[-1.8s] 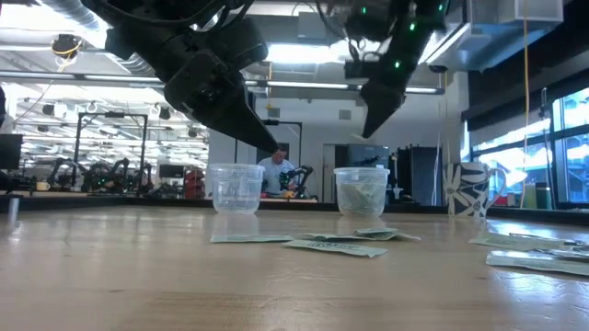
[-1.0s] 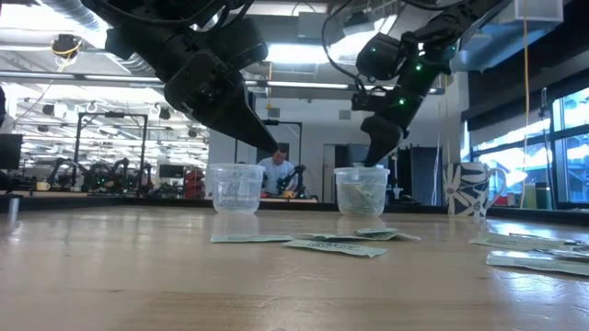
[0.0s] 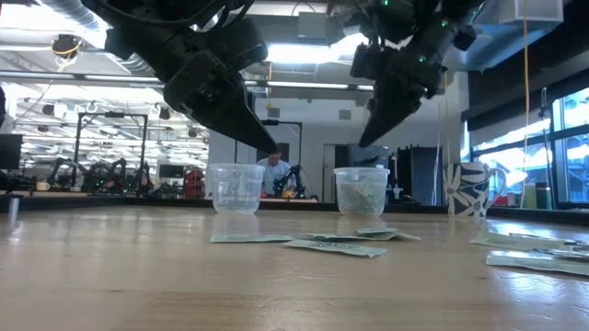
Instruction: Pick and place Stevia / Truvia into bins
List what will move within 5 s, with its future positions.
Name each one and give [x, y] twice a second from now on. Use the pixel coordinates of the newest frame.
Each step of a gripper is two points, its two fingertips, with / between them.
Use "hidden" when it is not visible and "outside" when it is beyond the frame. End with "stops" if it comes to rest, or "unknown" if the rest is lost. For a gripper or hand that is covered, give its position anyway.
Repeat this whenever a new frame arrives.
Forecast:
green Stevia packet: [376, 233] [373, 233] [369, 233] [368, 232] [363, 173] [357, 133] [357, 157] [359, 180] [360, 185] stops
robot's right gripper: [363, 145]/[362, 147] [378, 196]/[371, 196] [381, 236]/[372, 234] [378, 238]/[377, 238] [356, 175]/[356, 175] [347, 112]/[347, 112] [355, 156]/[355, 156] [357, 171]/[359, 170] [359, 147]/[360, 148] [375, 173]/[367, 175] [384, 237]/[375, 233]

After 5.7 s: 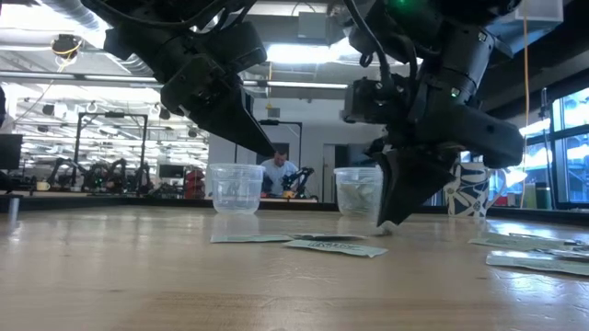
green Stevia packet: [384, 228] [378, 211] [371, 195] [365, 178] [363, 184] [363, 185] hidden hidden hidden hidden [363, 185]
green Stevia packet: [329, 237] [329, 237] [329, 237] [329, 237] [329, 237] [329, 237] [328, 237] [325, 237] [323, 236] [329, 230] [344, 178]
robot's right gripper: [385, 230]/[385, 230] [357, 121]/[357, 121] [359, 131]/[359, 131] [362, 179]/[362, 179] [359, 178]/[363, 176] [347, 111]/[347, 118] [342, 120]/[336, 124] [350, 200]/[343, 200] [350, 246]/[344, 243] [355, 254]/[352, 252] [351, 210]/[350, 210]

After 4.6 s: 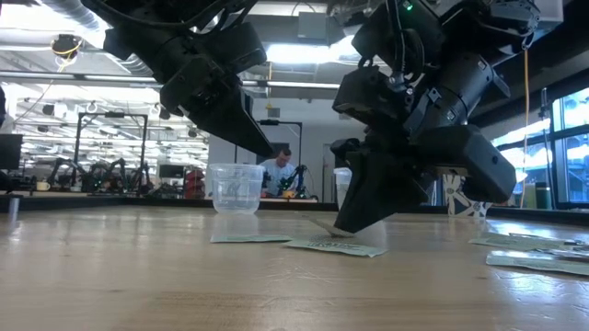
green Stevia packet: [330, 228] [347, 166] [358, 134] [360, 166] [361, 181] stops
green Stevia packet: [519, 243] [519, 243] [519, 243] [519, 243] [519, 243] [519, 243] [519, 243] [524, 242] [524, 241] [521, 226] [455, 177]
robot's right gripper: [354, 254]/[353, 253] [346, 172]/[346, 172] [360, 117]/[360, 117] [369, 166]/[369, 166] [369, 173]/[371, 172] [390, 135]/[389, 137] [450, 155]/[446, 158] [479, 229]/[477, 227] [490, 254]/[488, 251] [489, 253]/[489, 252] [411, 151]/[411, 151]

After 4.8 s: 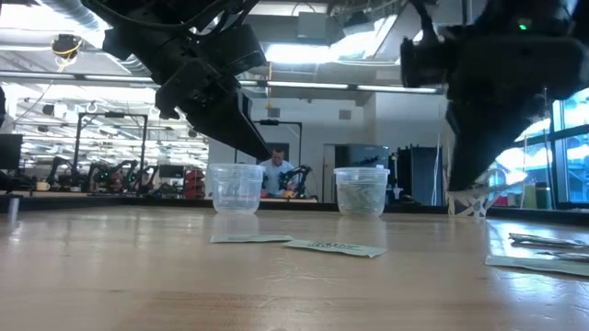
green Stevia packet: [482, 190] [413, 158] [358, 136] [360, 156] [361, 176] stops
robot's right gripper: [455, 197]/[455, 197] [362, 109]/[362, 109] [347, 141]/[347, 141] [349, 166]/[349, 166] [352, 162]/[353, 161] [388, 124]/[384, 126] [507, 123]/[503, 126] [567, 179]/[571, 178] [580, 238]/outside [580, 252]/[587, 252] [587, 252]/[587, 252]

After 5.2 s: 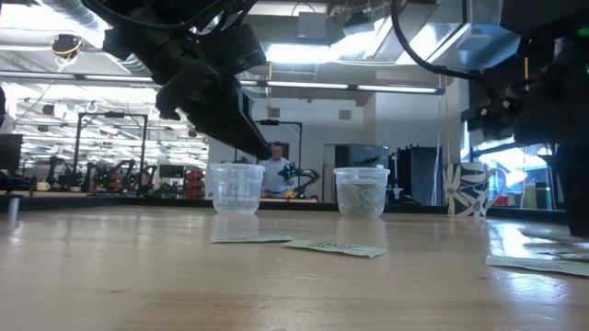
white Truvia packet: [555, 236] [469, 173] [384, 110] [343, 82] [345, 84] [345, 86] [291, 99] [246, 146] [238, 158] [239, 161] [238, 169]
robot's left gripper: [269, 157]/[266, 158] [311, 107]/[302, 118] [328, 83]/[317, 106] [329, 79]/[318, 99] [324, 88]/[324, 88] [324, 89]/[324, 89] [275, 102]/[275, 102] [226, 145]/[226, 145] [225, 162]/[225, 162] stops
robot's right gripper: [586, 237]/[586, 237] [443, 158]/[443, 159] [374, 115]/[374, 115] [358, 101]/[358, 101] [358, 100]/[358, 101] [367, 108]/[368, 121] [391, 107]/[393, 117] [395, 110]/[396, 119] stops

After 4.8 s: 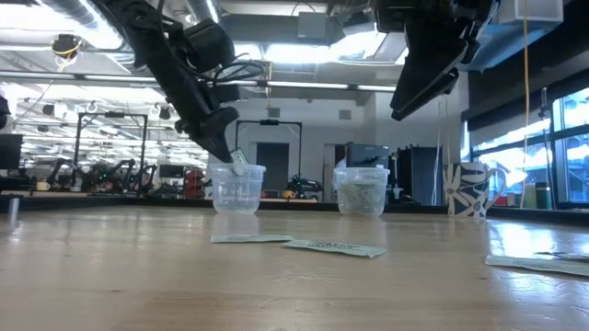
white Truvia packet: [239, 163] [237, 178] [235, 193] [236, 204] stops
white Truvia packet: [569, 255] [569, 255] [569, 255] [569, 255] [569, 255] [569, 255] [570, 238] [544, 203] [413, 93] [348, 47] [326, 43]
robot's left gripper: [226, 161]/[227, 161] [226, 161]/[227, 161] [226, 161]/[227, 162] [238, 132]/[241, 132] [260, 98]/[258, 94] [267, 97]/[266, 93] [268, 96]/[266, 92] [269, 94]/[267, 91] [293, 73]/[280, 82] [315, 42]/[304, 58] [309, 30]/[302, 42]
robot's right gripper: [395, 110]/[396, 119] [395, 110]/[396, 119] [395, 110]/[396, 119] [401, 113]/[401, 122] [531, 126]/[508, 140] outside outside outside [417, 85]/[415, 86] [342, 47]/[341, 49] [335, 53]/[334, 55]

